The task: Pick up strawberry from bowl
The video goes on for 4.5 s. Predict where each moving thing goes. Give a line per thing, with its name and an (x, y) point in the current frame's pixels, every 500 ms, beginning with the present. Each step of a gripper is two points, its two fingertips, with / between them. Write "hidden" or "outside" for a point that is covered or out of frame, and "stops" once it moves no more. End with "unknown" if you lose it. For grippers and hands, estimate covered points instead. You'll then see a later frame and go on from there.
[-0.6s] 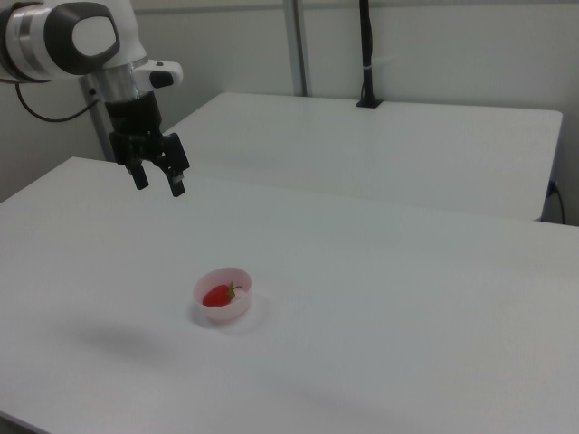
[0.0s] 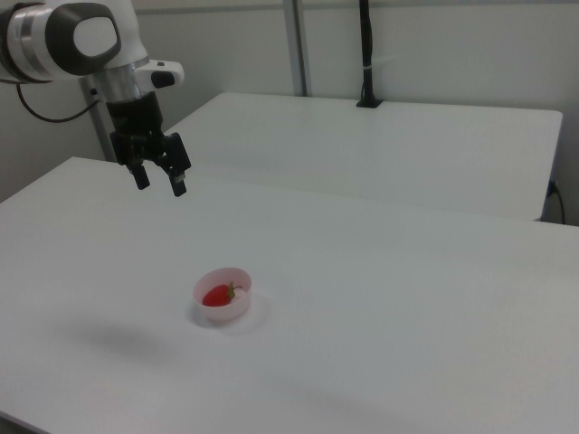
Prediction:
red strawberry: (220, 296) (220, 296) (220, 296) (220, 296) (220, 296) (224, 281) (230, 263) (240, 249) (277, 265) (314, 282)
gripper: (179, 194)/(146, 188) (187, 197)/(153, 191) (221, 223)/(188, 216) (239, 263)/(211, 255) (232, 290)/(213, 282) (230, 305)/(213, 297) (229, 297)/(216, 291) (255, 251)/(240, 245) (316, 275)/(301, 269) (328, 283)/(306, 274)

